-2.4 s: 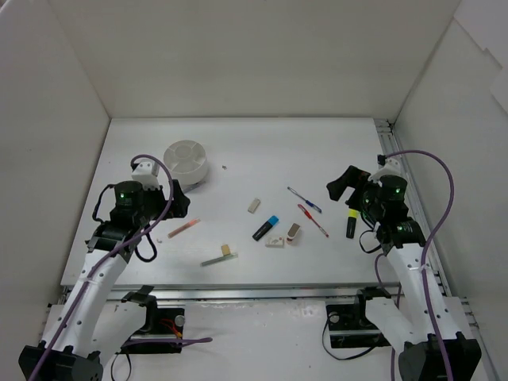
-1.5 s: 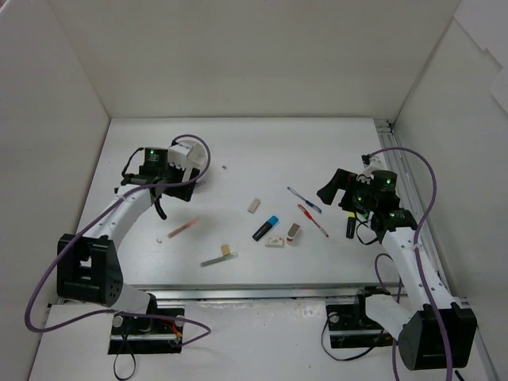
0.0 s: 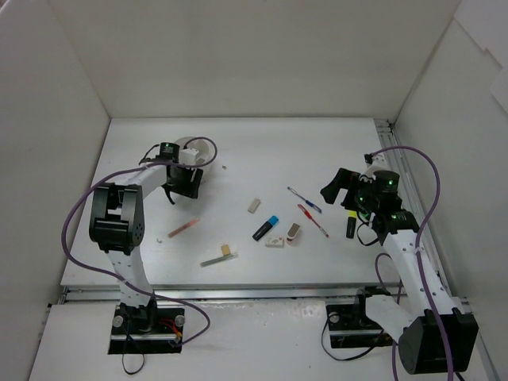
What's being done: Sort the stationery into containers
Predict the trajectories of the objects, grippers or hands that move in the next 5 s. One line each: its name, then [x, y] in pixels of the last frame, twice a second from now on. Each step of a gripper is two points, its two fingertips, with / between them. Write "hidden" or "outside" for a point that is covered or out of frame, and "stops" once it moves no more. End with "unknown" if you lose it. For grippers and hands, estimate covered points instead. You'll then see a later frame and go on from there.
pale purple highlighter pen: hidden [199, 188] hidden [241, 189] [240, 189] [240, 191] [234, 191] [228, 187] hidden hidden hidden
robot's left gripper: [183, 193]/[197, 197] [197, 200]/[198, 200] [218, 199]/[219, 200] [235, 203]/[237, 205] [238, 203]/[239, 205] [225, 196]/[244, 211] [223, 195]/[239, 207] [228, 198]/[230, 199] [205, 181]/[207, 181] [165, 144]/[167, 144] [172, 140]/[174, 141]
robot's right gripper: [322, 190]/[347, 196] [324, 189]/[349, 193] [316, 189]/[340, 191] [255, 197]/[273, 191] [242, 184]/[247, 182] [235, 184]/[237, 183] [229, 183]/[232, 181] [224, 183]/[226, 182] [232, 156]/[250, 151] [260, 150]/[278, 151] [271, 152]/[290, 150]

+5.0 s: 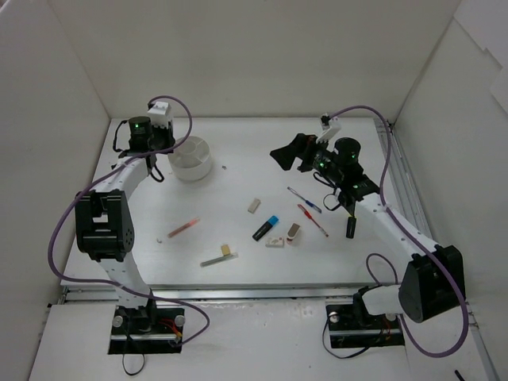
orange highlighter pen: [183, 228] [183, 228] [183, 228] [183, 228] [183, 228] [183, 228] [186, 230] [194, 235] hidden hidden hidden
robot's left gripper: [172, 141]/[174, 141] [174, 149]/[176, 149] [169, 151]/[178, 151] [172, 175]/[197, 183] [175, 217]/[200, 220] [181, 219]/[201, 221] [191, 224]/[199, 225] [194, 223]/[196, 224] [154, 154]/[157, 154] [144, 129]/[146, 128] [158, 126]/[160, 125]
robot's right gripper: [272, 152]/[292, 150] [281, 157]/[304, 154] [284, 157]/[308, 155] [287, 170]/[309, 167] [283, 176]/[304, 173] [286, 179]/[308, 174] [290, 183]/[313, 177] [293, 182]/[317, 176] [297, 180]/[322, 174] [308, 173]/[336, 171] [312, 170]/[341, 168]

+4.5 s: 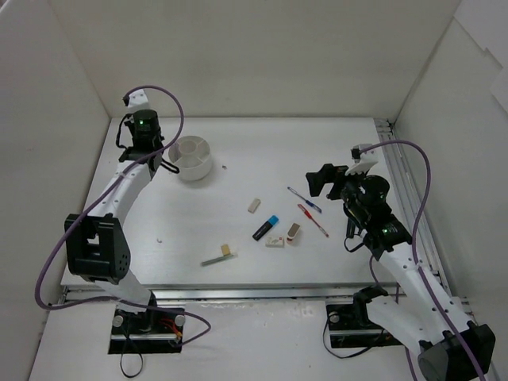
robot's left gripper: [144, 130]/[146, 130] [157, 126]/[159, 125] [166, 129]/[168, 128] [164, 138]/[176, 135] [170, 125]/[199, 125] [201, 193]/[227, 201] [205, 229]/[230, 239] [208, 257]/[233, 269] [225, 259]/[230, 261] [220, 236]/[222, 237] [168, 169]/[171, 169]
robot's right gripper: [308, 174]/[336, 171] [312, 170]/[341, 168] [314, 170]/[343, 168] [317, 170]/[346, 169] [316, 178]/[344, 179] [309, 202]/[337, 204] [313, 218]/[340, 221] [317, 210]/[346, 213] [318, 211]/[346, 214] [322, 208]/[351, 212] [343, 190]/[372, 203]

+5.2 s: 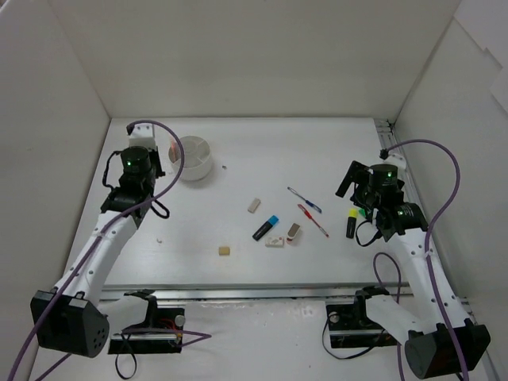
pale green highlighter pen: hidden [144, 137] [161, 129] [168, 137] [172, 147] [175, 155] hidden hidden hidden hidden hidden
robot's left gripper: [151, 157]/[153, 156] [142, 131]/[144, 131] [160, 120]/[162, 120] [174, 125]/[176, 125] [169, 137]/[178, 137] [155, 122]/[180, 122] [186, 143]/[211, 148] [181, 153]/[208, 158] [184, 155]/[210, 163] [189, 157]/[216, 166] [217, 163]/[237, 185]
robot's right gripper: [342, 186]/[370, 198] [342, 183]/[370, 197] [349, 182]/[378, 196] [351, 185]/[380, 198] [351, 187]/[380, 200] [352, 191]/[381, 205] [325, 203]/[352, 210] [296, 197]/[320, 192] [305, 202]/[326, 199] [316, 207]/[319, 207] [302, 204]/[304, 204]

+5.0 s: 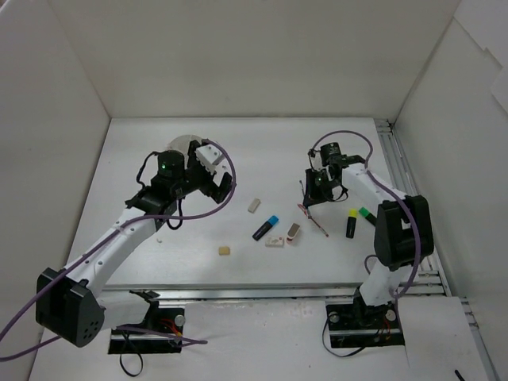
blue ballpoint pen: [305, 199] [280, 214] [274, 220] [258, 205] [230, 174] [195, 134] [180, 112] [185, 127] [188, 141] stops
robot's left gripper: [214, 162]/[236, 183] [254, 188]/[259, 221] [269, 194]/[267, 222] [268, 214]/[268, 217] [246, 186]/[247, 188] [195, 129]/[197, 130] [185, 111]/[187, 111] [189, 129]/[190, 129] [183, 127]/[194, 128] [166, 124]/[193, 129] [177, 157]/[204, 165]
robot's right gripper: [304, 205]/[306, 205] [277, 222]/[278, 224] [270, 221]/[271, 222] [265, 214]/[269, 216] [286, 174]/[307, 183] [298, 173]/[322, 182] [303, 167]/[328, 174] [309, 167]/[334, 175] [311, 170]/[336, 177] [309, 213]/[336, 220] [310, 224]/[337, 224]

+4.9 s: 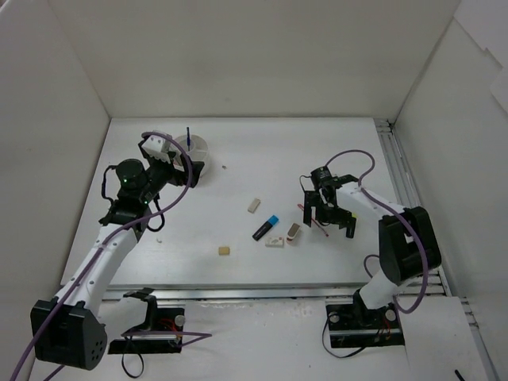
red ballpoint pen: [313, 221] [313, 220] [314, 220] [315, 220] [315, 220] [317, 220] [303, 204] [285, 198] [275, 196] [257, 185] [188, 134]
robot's left gripper: [176, 153]/[203, 162] [178, 158]/[206, 168] [185, 160]/[211, 170] [223, 174]/[246, 182] [219, 174]/[244, 181] [215, 168]/[241, 175] [239, 171]/[261, 176] [256, 172]/[276, 171] [267, 175]/[274, 173] [259, 172]/[260, 172] [182, 118]/[184, 117]
robot's right gripper: [311, 226]/[339, 227] [313, 222]/[320, 222] [313, 221]/[314, 221] [301, 203]/[310, 202] [311, 228]/[322, 228] [315, 226]/[317, 227] [305, 208]/[307, 208] [284, 206]/[286, 205] [272, 202]/[274, 201] [265, 200]/[291, 191] [297, 188]/[328, 185]

